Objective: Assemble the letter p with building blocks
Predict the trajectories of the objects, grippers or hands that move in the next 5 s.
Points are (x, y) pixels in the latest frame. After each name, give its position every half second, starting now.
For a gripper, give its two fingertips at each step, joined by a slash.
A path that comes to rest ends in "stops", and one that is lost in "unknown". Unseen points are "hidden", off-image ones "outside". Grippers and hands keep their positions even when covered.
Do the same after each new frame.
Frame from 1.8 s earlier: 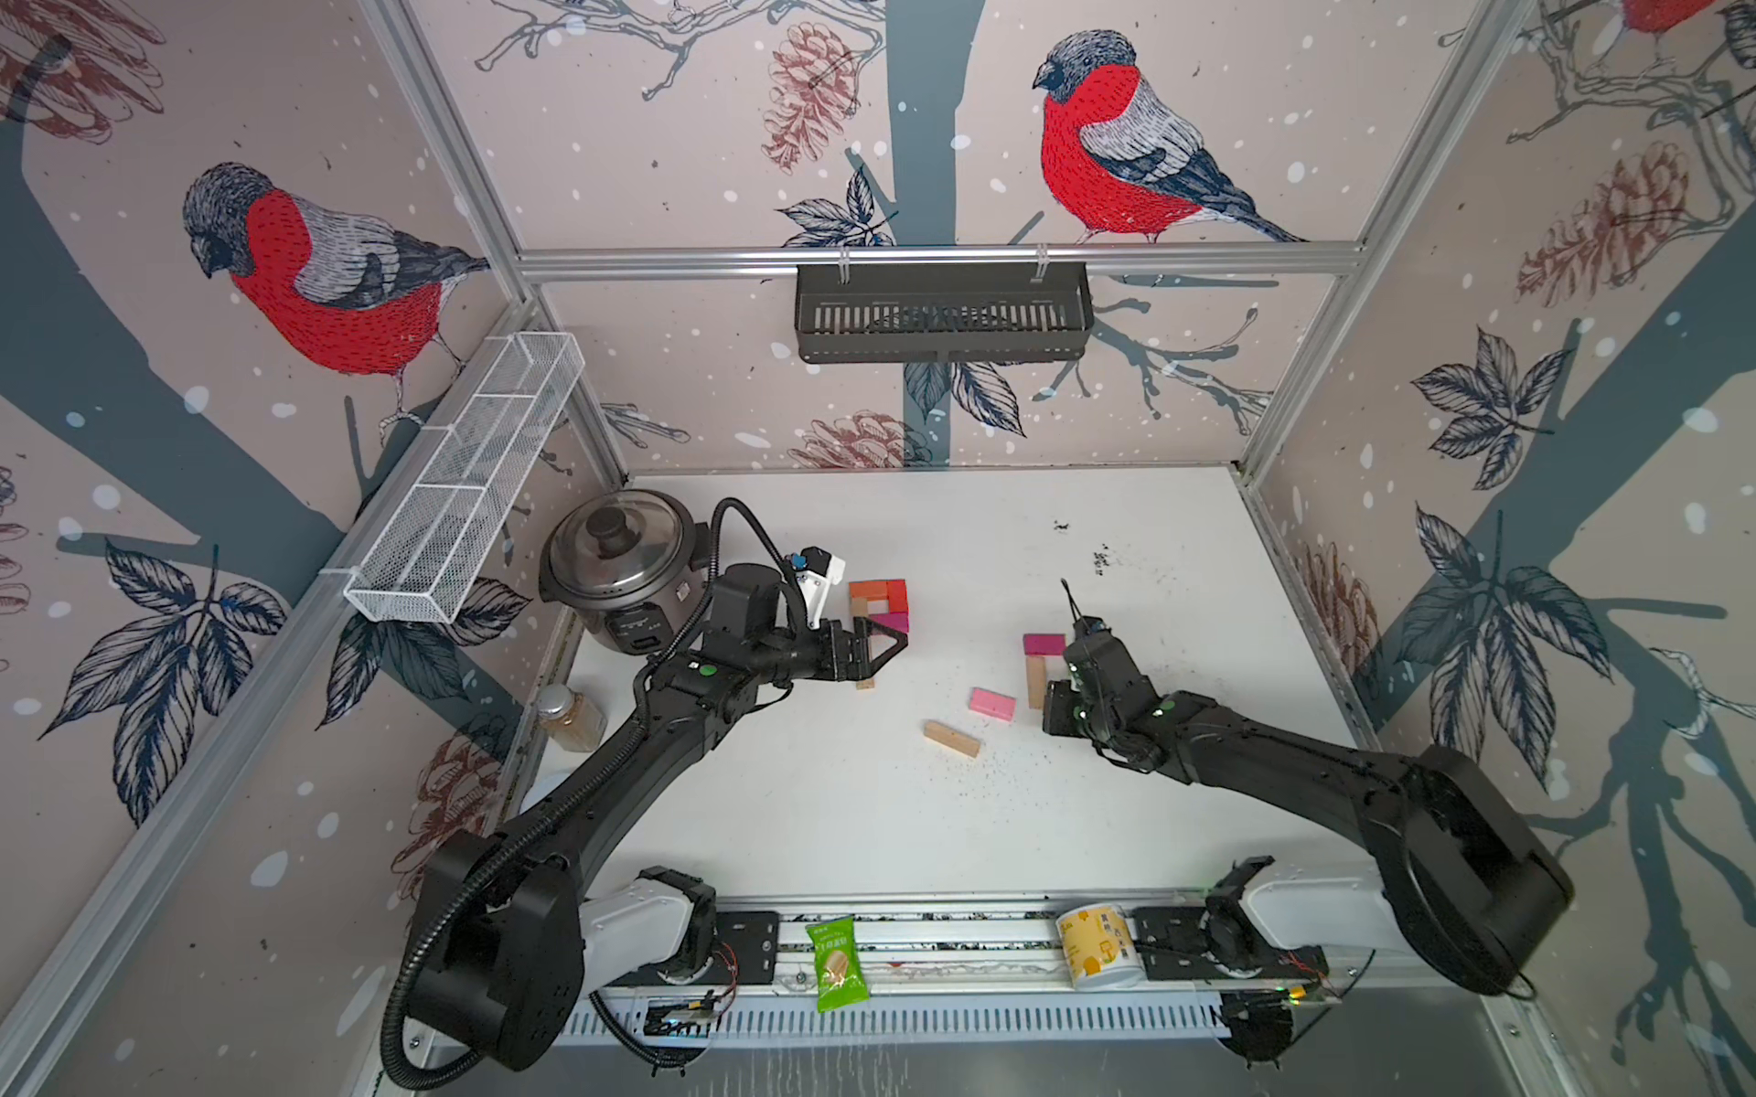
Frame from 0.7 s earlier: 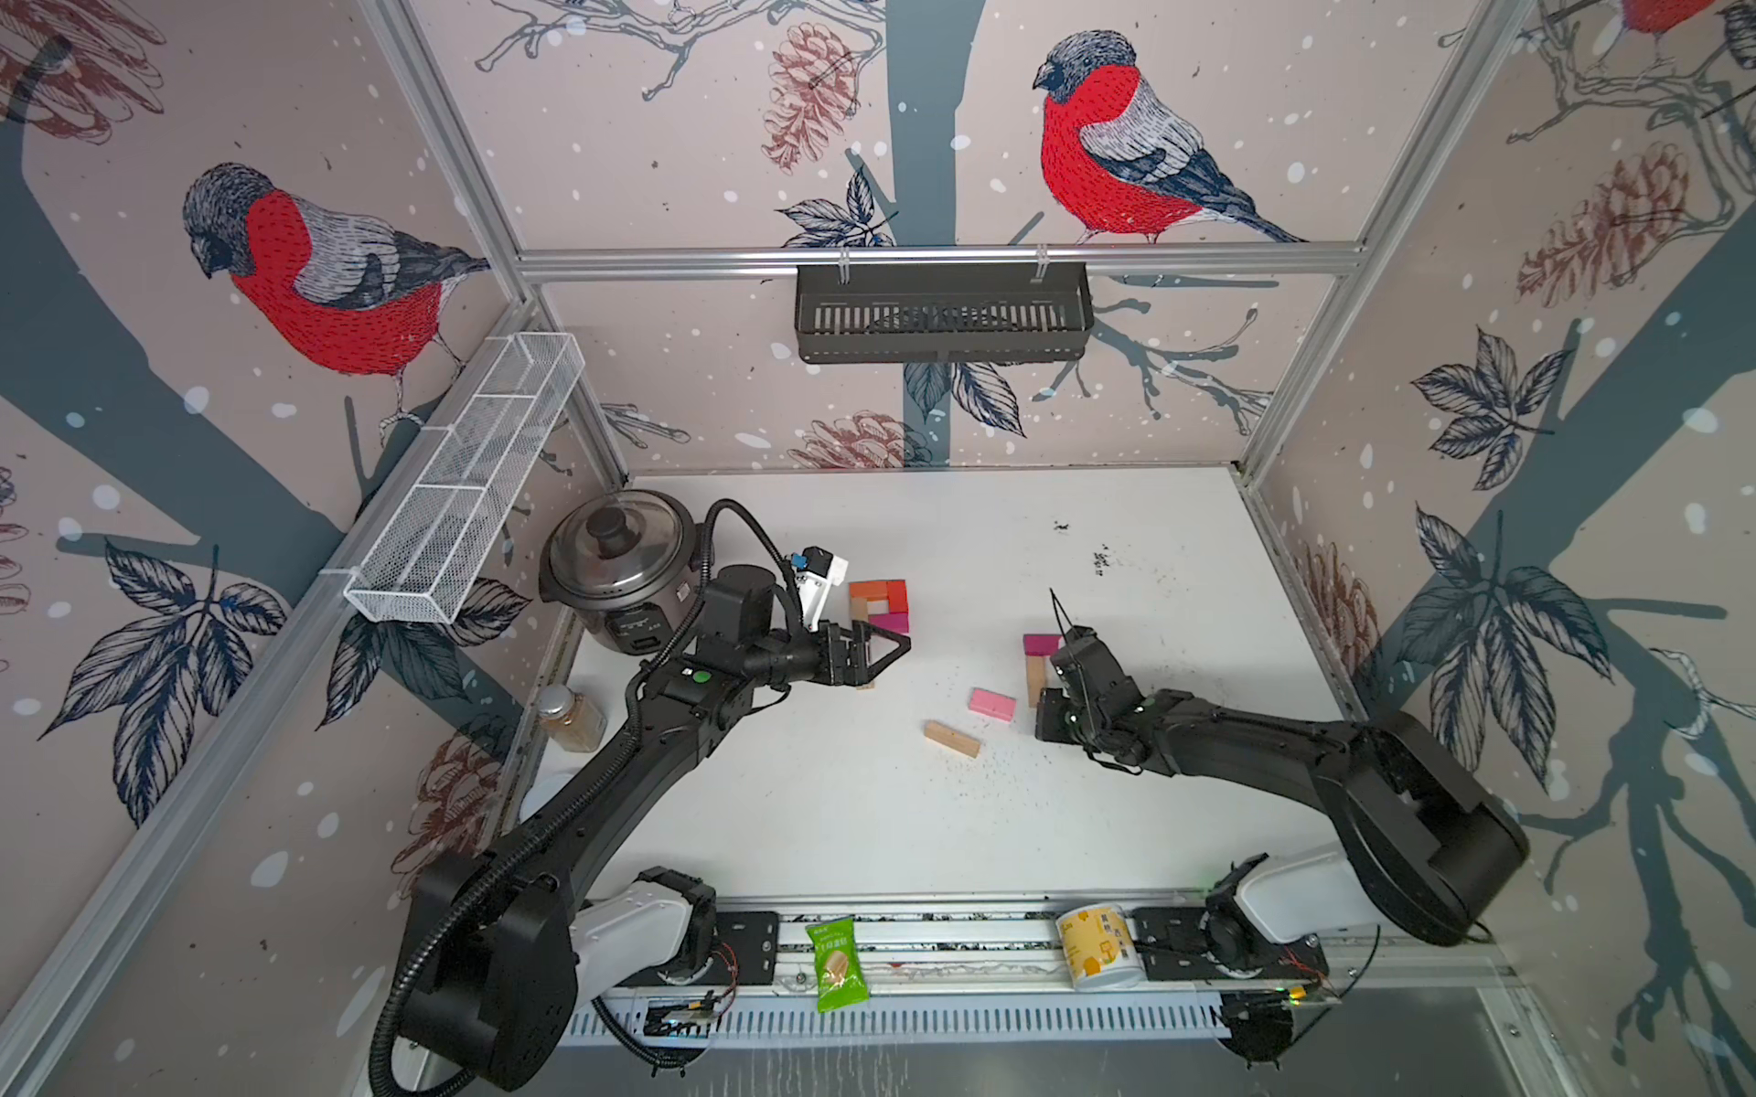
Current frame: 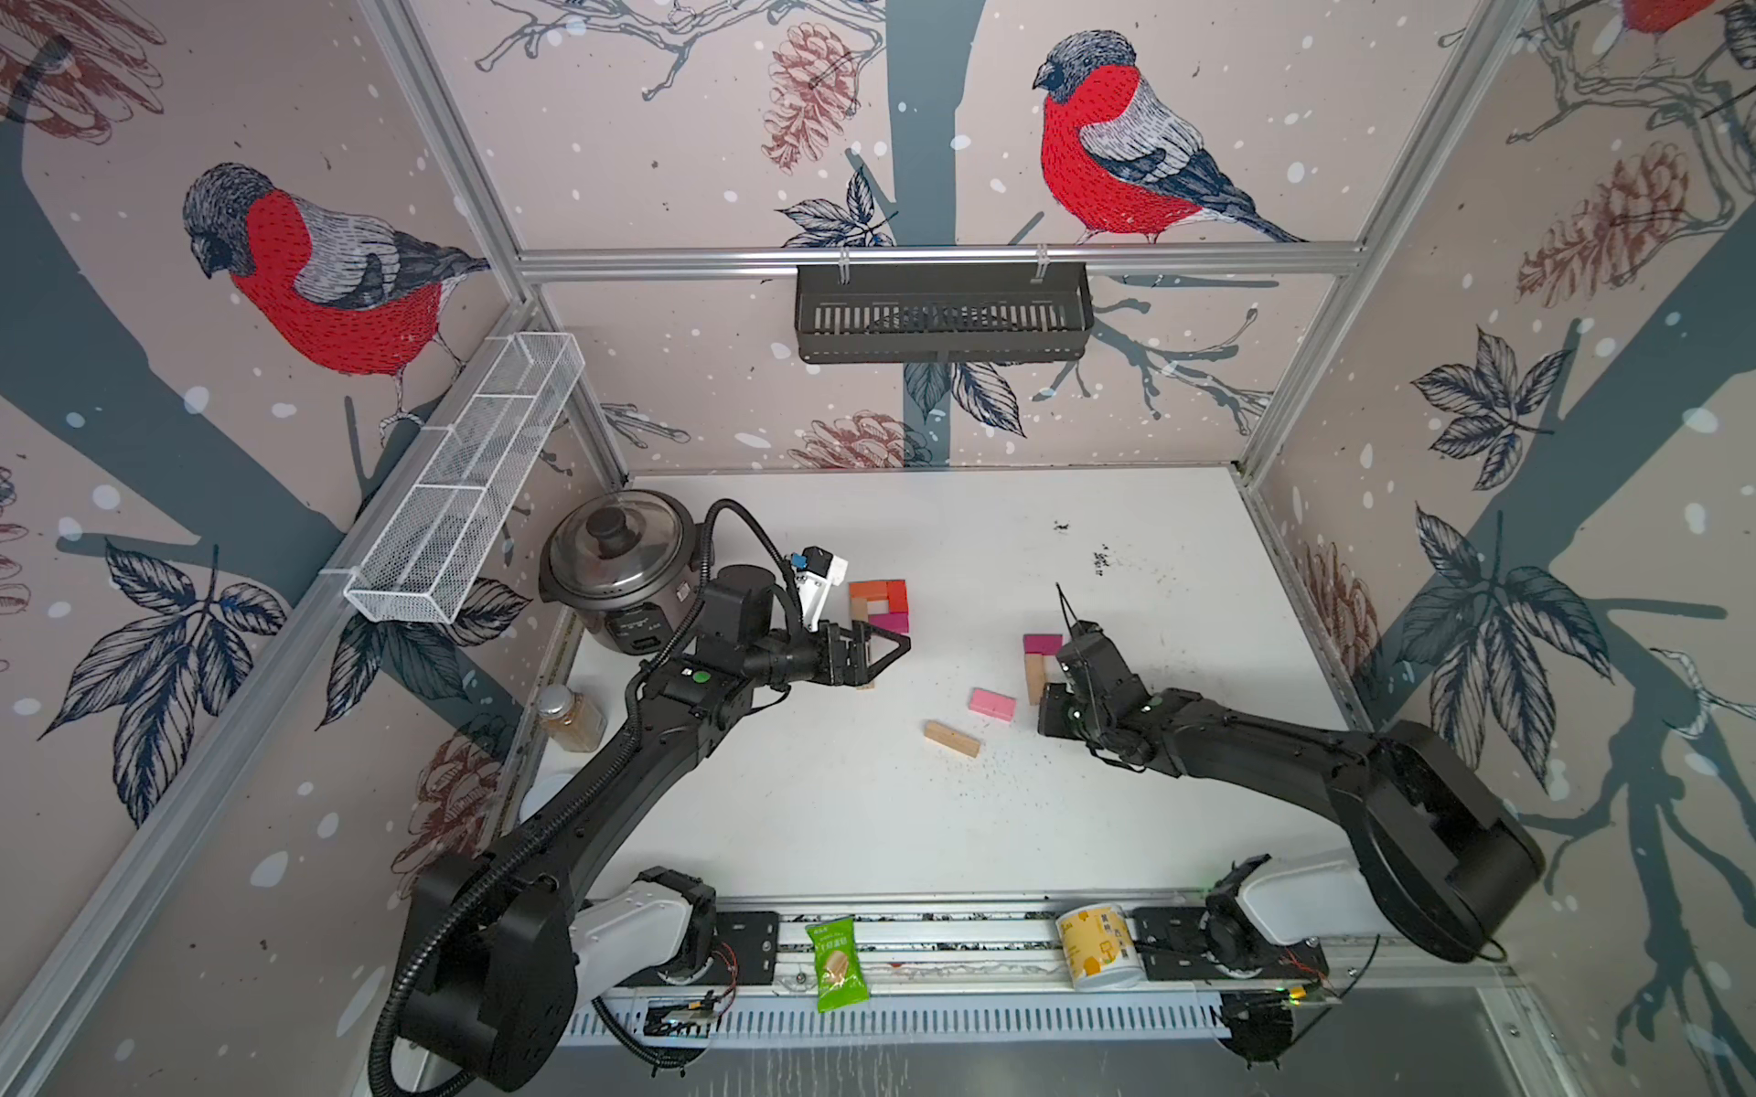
robot's right gripper: (1046, 705)/(1050, 706) (1026, 668)/(1066, 673) (1021, 674)/(1060, 676) (1018, 675)/(1052, 676) stops

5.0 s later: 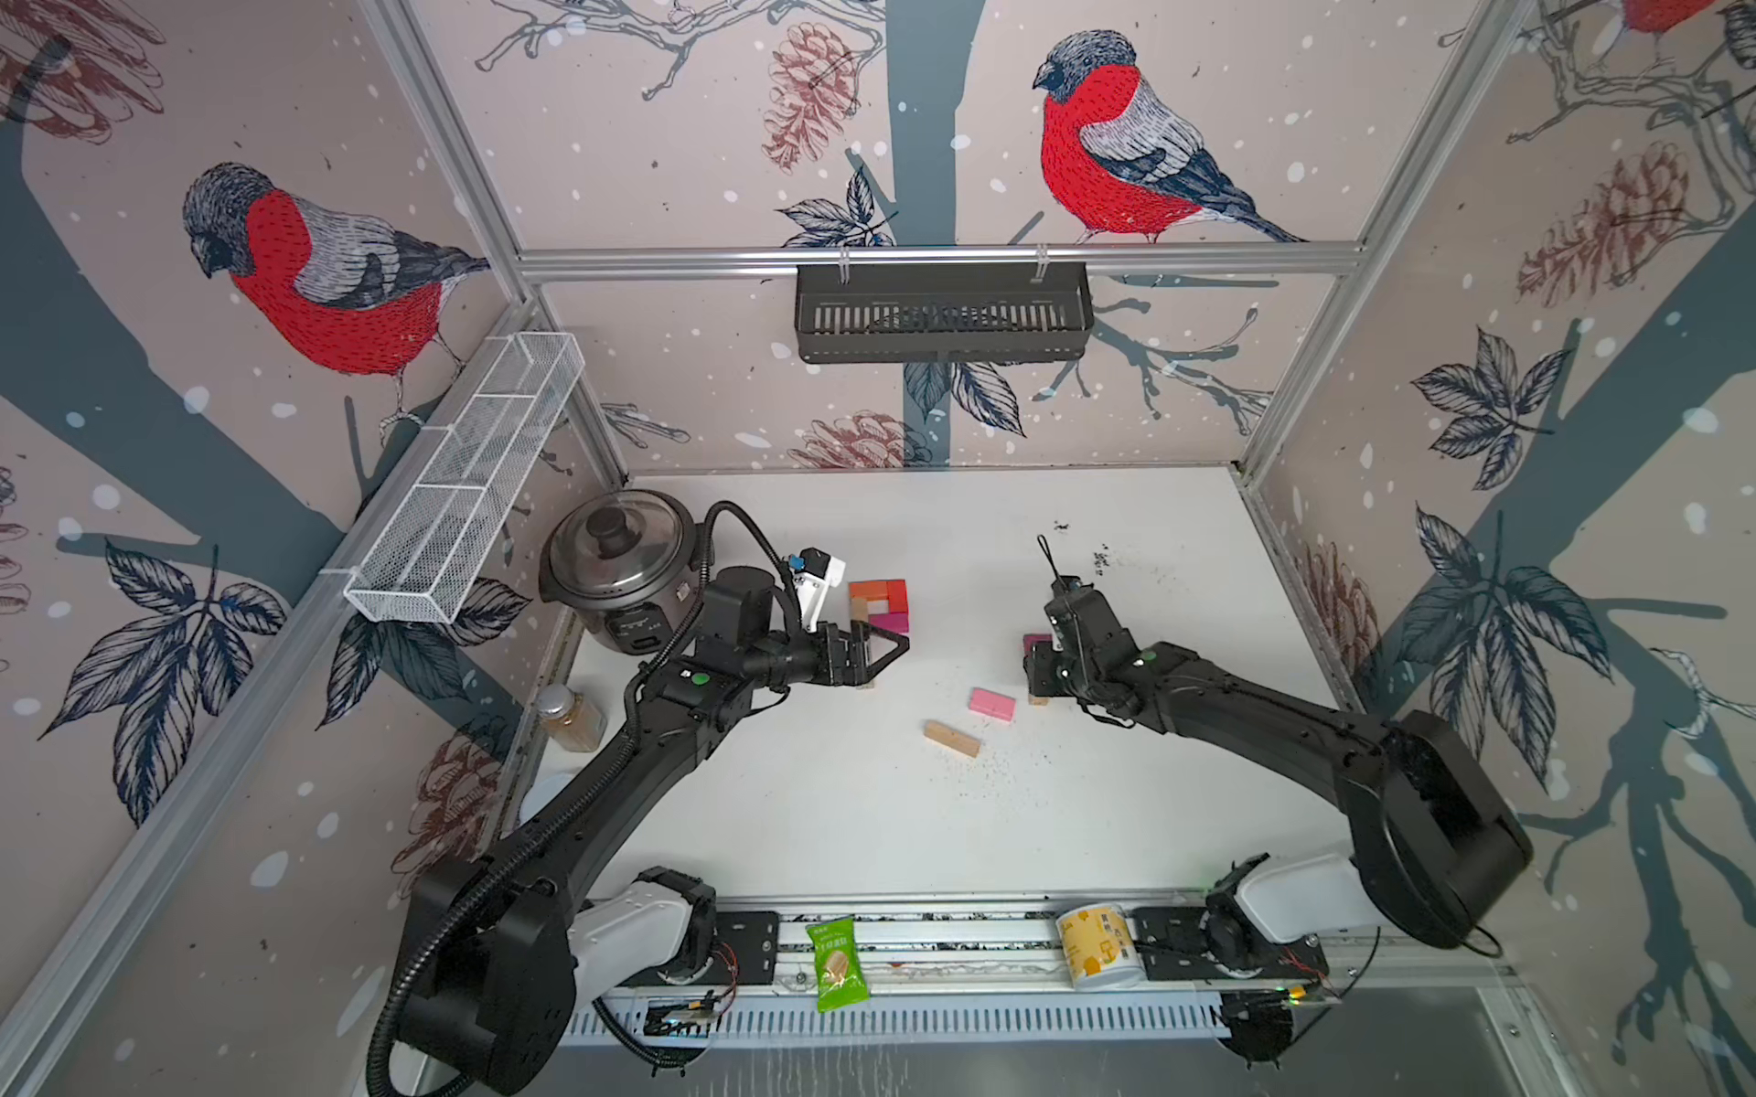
robot's right gripper: (1024, 662)/(1050, 663) (1047, 717)/(1051, 717) (1047, 708)/(1051, 708) (1047, 708)/(1051, 708) (1059, 640)/(1081, 645) (1040, 635)/(1092, 647) (972, 676)/(1033, 686) (956, 682)/(1012, 702) (956, 683)/(1006, 700) stops

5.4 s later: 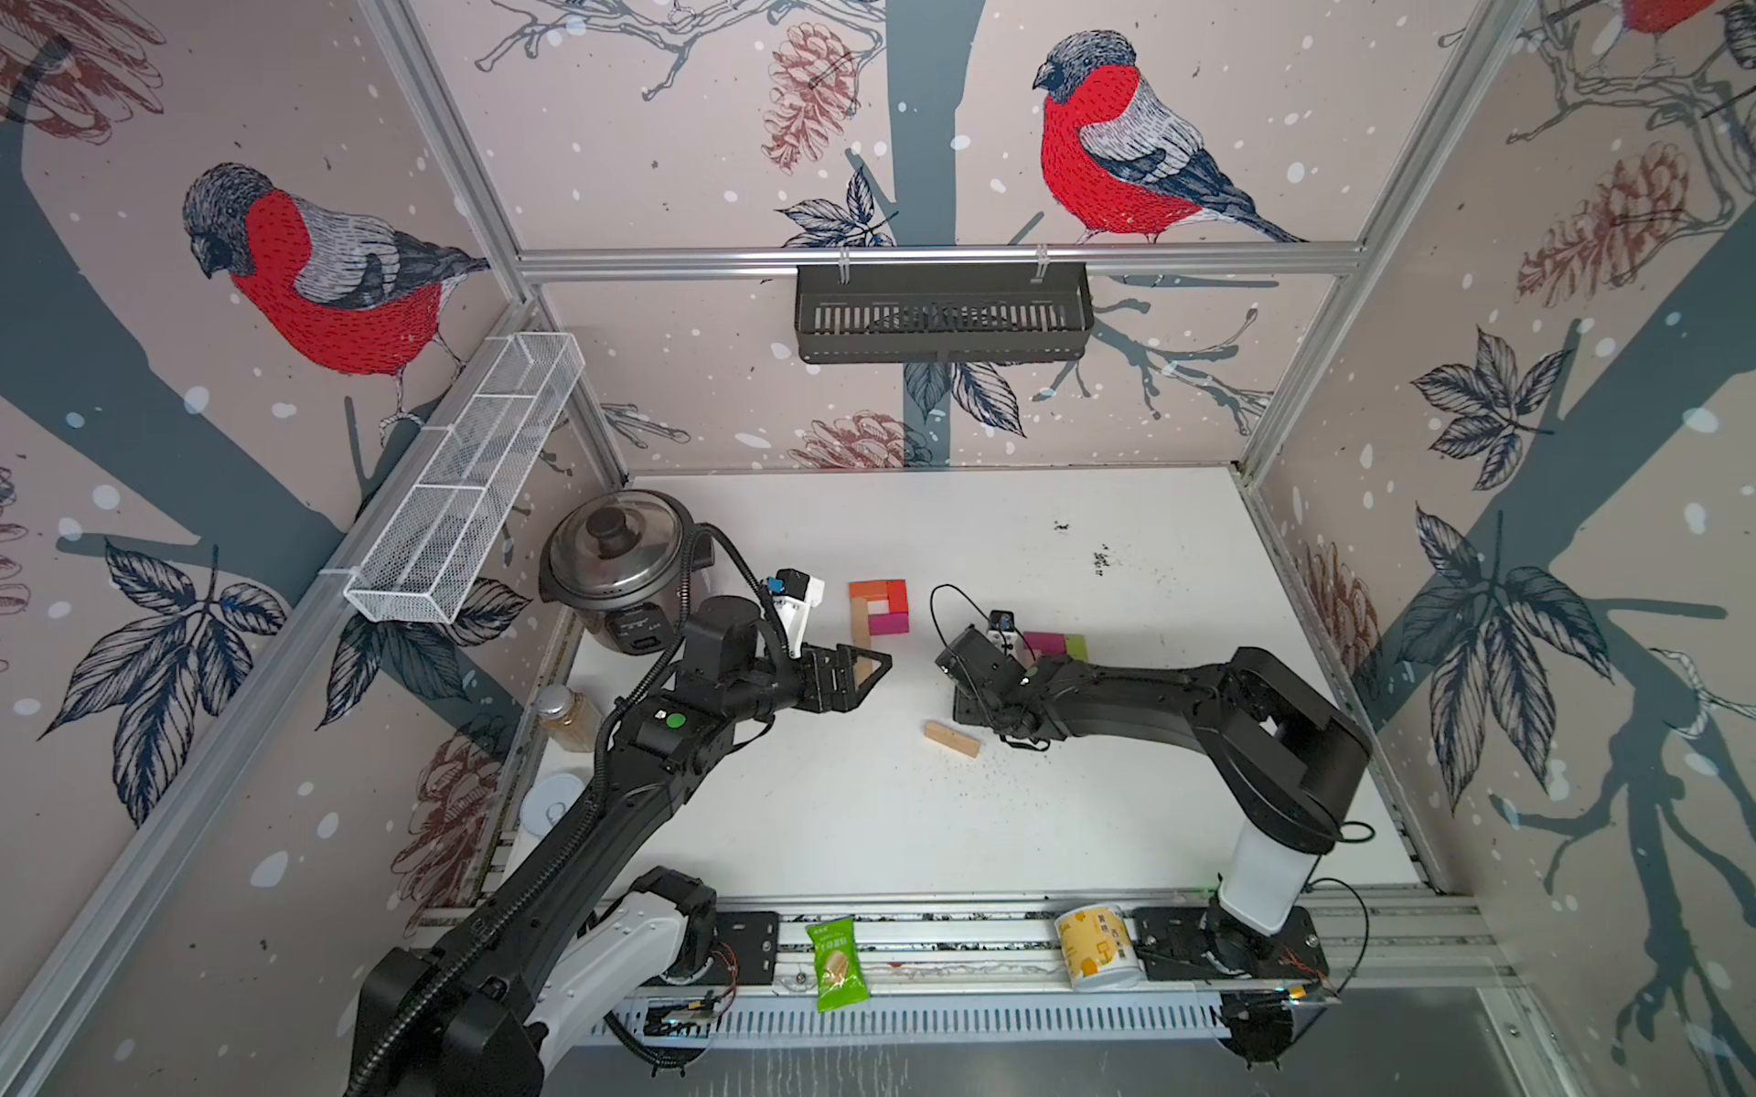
robot's left gripper: (842, 656)/(889, 661) (842, 657)/(889, 661) (897, 670)/(948, 689) (930, 673)/(983, 710) (928, 680)/(980, 722) stops
robot's right gripper: (964, 697)/(1005, 701) (961, 677)/(1003, 678) (1052, 656)/(1095, 660) (1079, 672)/(1120, 678) (1068, 680)/(1109, 685) (1057, 678)/(1097, 681) (1052, 675)/(1097, 679) (1056, 650)/(1106, 657) (1118, 671)/(1128, 676) (1106, 679)/(1113, 682) (1097, 674)/(1104, 677)

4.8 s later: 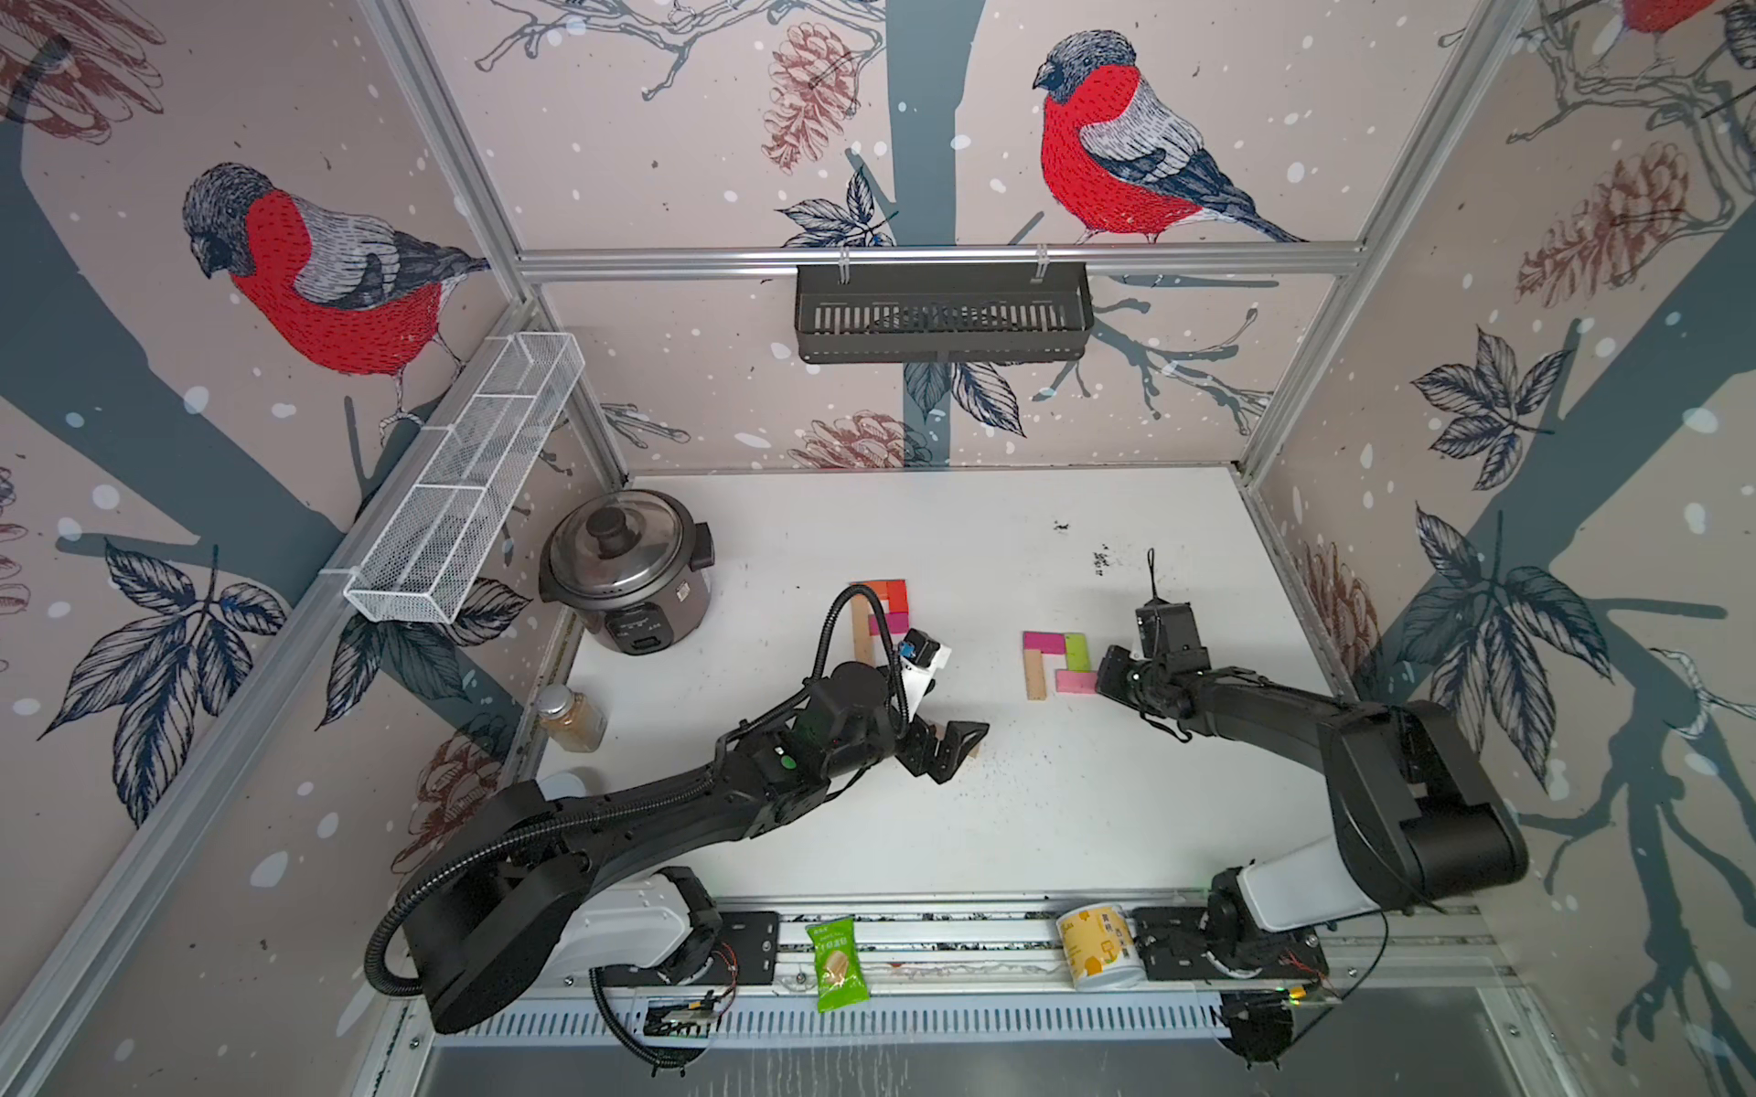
robot's right gripper: (1100, 675)/(1108, 678) (1092, 673)/(1100, 676) (1088, 672)/(1096, 675) (1085, 671)/(1095, 675) (1104, 660)/(1115, 666) (1091, 630)/(1101, 636) (1081, 630)/(1091, 635) (1075, 627)/(1085, 632) stops

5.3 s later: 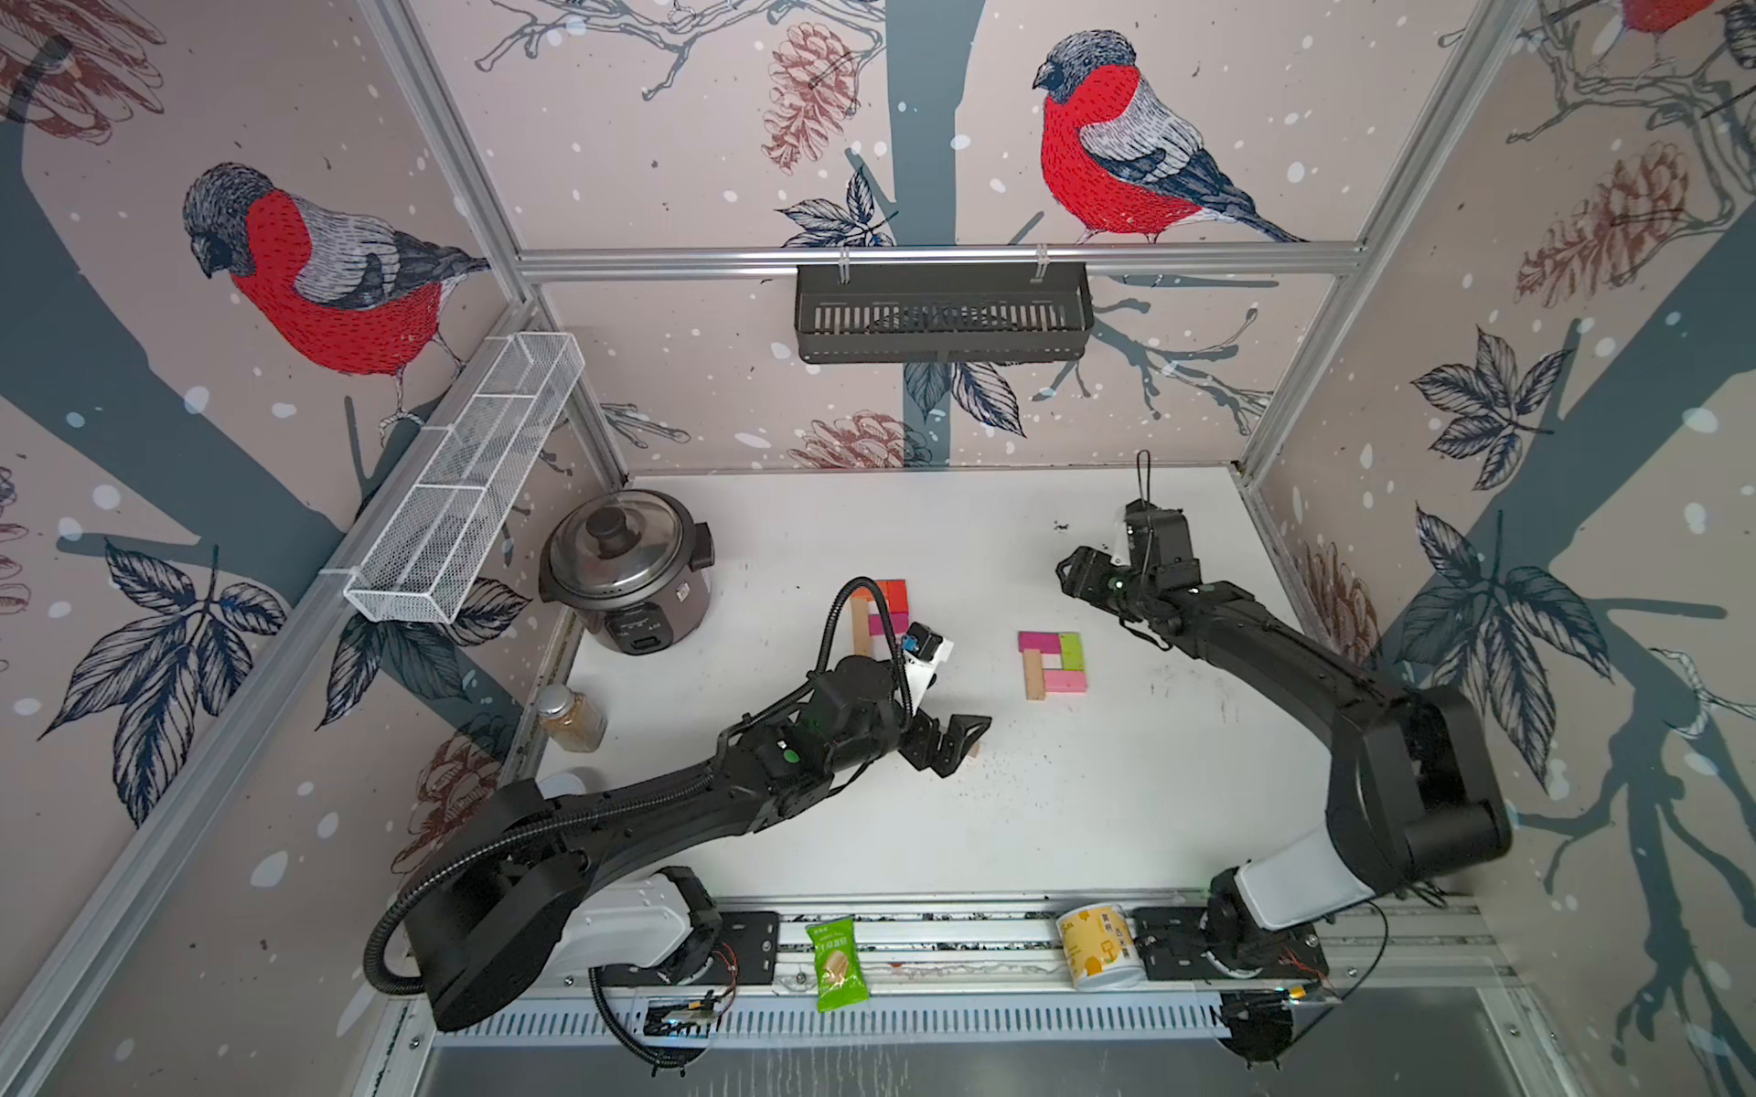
robot's left gripper: (938, 679)/(989, 721) (879, 705)/(934, 718) (822, 737)/(873, 716) (820, 742)/(872, 719) (817, 739)/(869, 716) (817, 740)/(871, 717) (817, 741)/(872, 720) (858, 733)/(918, 721) (930, 729)/(989, 718) (939, 736)/(983, 727) (950, 733)/(976, 727)
robot's right gripper: (1058, 569)/(1095, 584) (1002, 657)/(1063, 651) (938, 735)/(980, 713) (943, 736)/(954, 729) (969, 717)/(978, 711) (958, 727)/(988, 711) (936, 728)/(968, 713) (994, 677)/(1046, 669) (1073, 655)/(1135, 667) (1072, 661)/(1132, 674) (1069, 669)/(1127, 682)

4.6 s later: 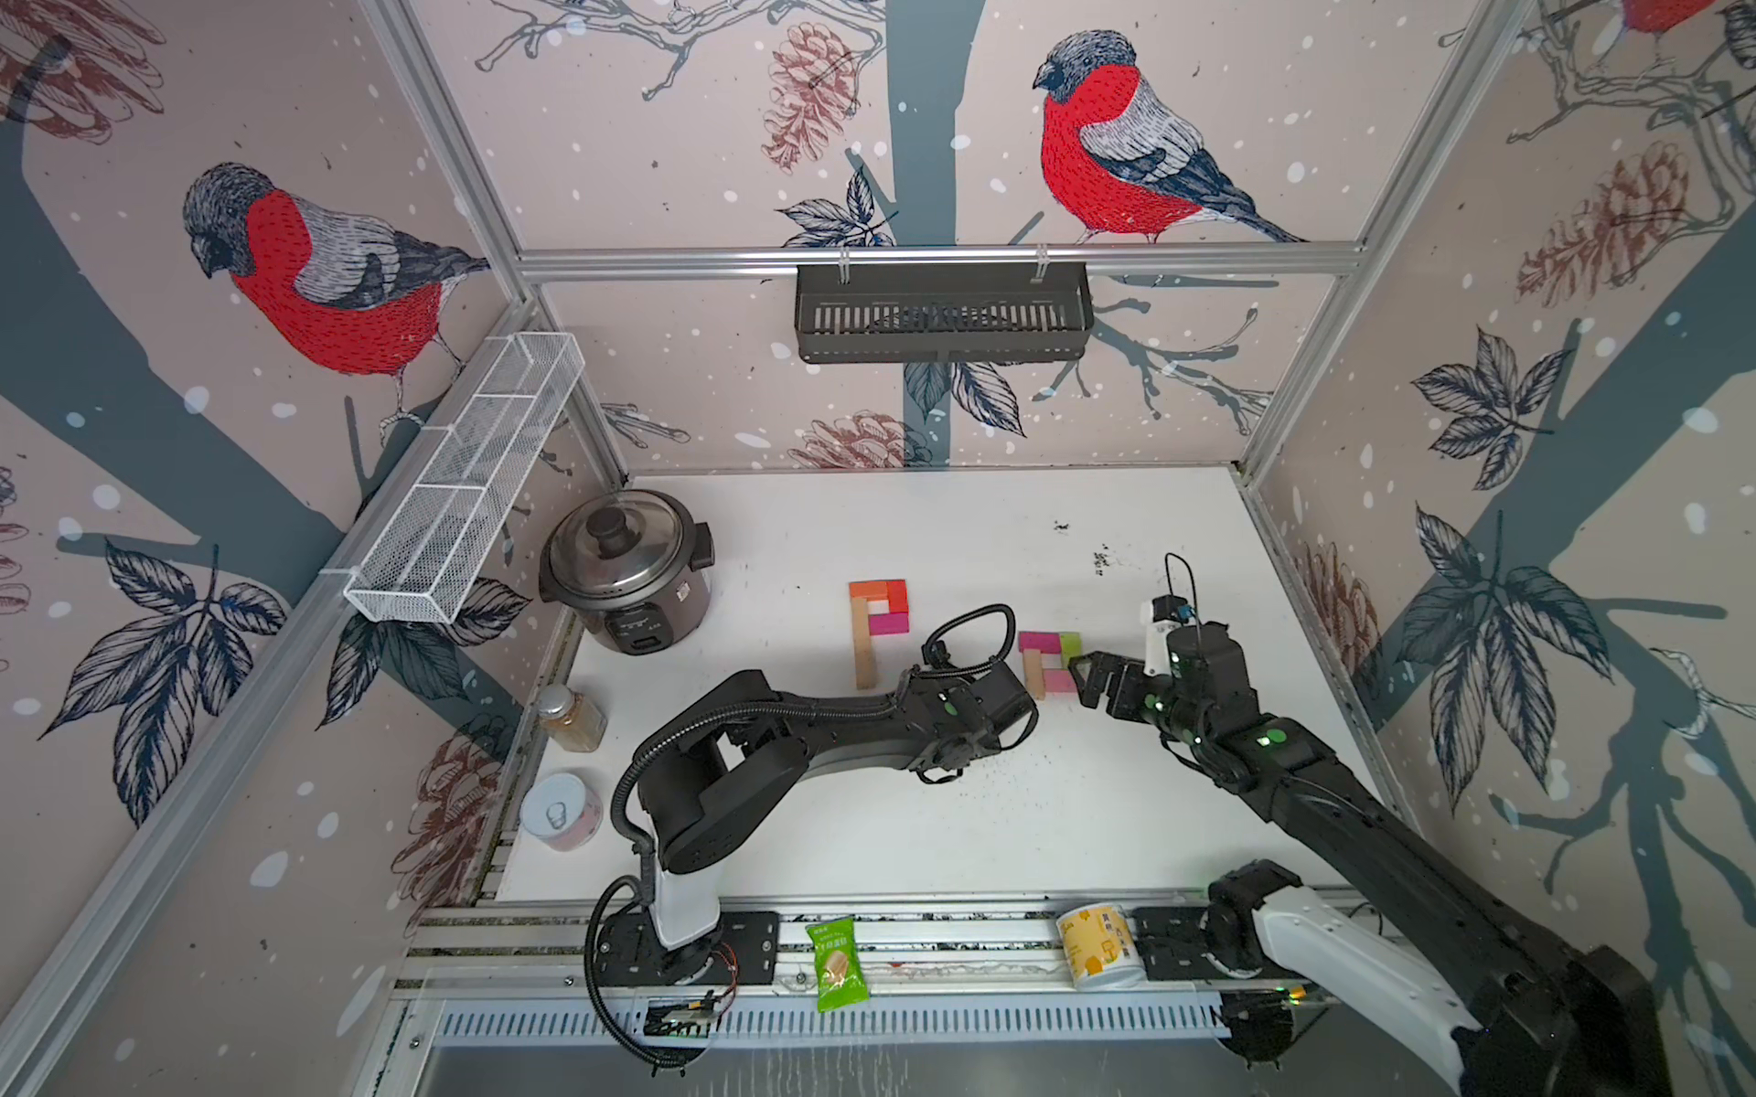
robot's left gripper: (940, 737)/(981, 727) (950, 733)/(977, 728) (956, 740)/(974, 737) (1008, 749)/(1027, 749) (1030, 751)/(1049, 751) (1029, 737)/(1048, 736) (1030, 733)/(1049, 732) (1031, 736)/(1059, 735) (1025, 721)/(1065, 721) (918, 700)/(990, 709) (857, 694)/(919, 713)
robot's right gripper: (1072, 663)/(1131, 675) (1070, 669)/(1128, 682) (1072, 666)/(1130, 679) (1093, 645)/(1151, 663) (1117, 627)/(1174, 651) (1118, 624)/(1176, 648) (1117, 626)/(1174, 651) (1116, 626)/(1173, 650) (1116, 623)/(1173, 645) (1063, 670)/(1123, 678) (1031, 719)/(1091, 720)

